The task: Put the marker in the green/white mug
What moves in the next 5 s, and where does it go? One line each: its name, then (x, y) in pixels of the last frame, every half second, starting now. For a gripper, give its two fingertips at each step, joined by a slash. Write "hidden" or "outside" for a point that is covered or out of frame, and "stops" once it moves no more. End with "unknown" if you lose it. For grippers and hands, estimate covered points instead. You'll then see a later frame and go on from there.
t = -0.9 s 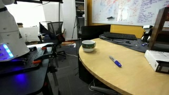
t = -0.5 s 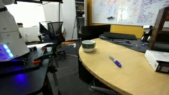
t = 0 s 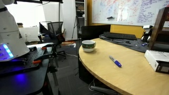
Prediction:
blue and gray marker: (115, 61) (115, 61) (115, 61) (115, 61) (115, 61) (115, 61) (115, 61) (115, 61) (115, 61) (115, 61) (114, 54)
gripper: outside outside (103, 11)/(89, 15) (105, 23)/(92, 25) (105, 24)/(93, 25) (105, 30)/(93, 31) (113, 43)/(103, 44) (119, 51)/(108, 52) (119, 56)/(109, 57) (115, 59)/(110, 60) (112, 52)/(110, 52)

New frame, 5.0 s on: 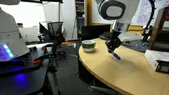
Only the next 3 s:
blue and gray marker: (114, 54) (103, 41) (90, 31) (84, 30) (85, 38) (86, 44) (88, 44)
gripper: (112, 52)/(110, 52) (101, 39)/(100, 40) (88, 29)/(87, 29) (81, 27)/(79, 27) (83, 30)/(82, 30) (87, 32)/(84, 33) (94, 27)/(88, 30)

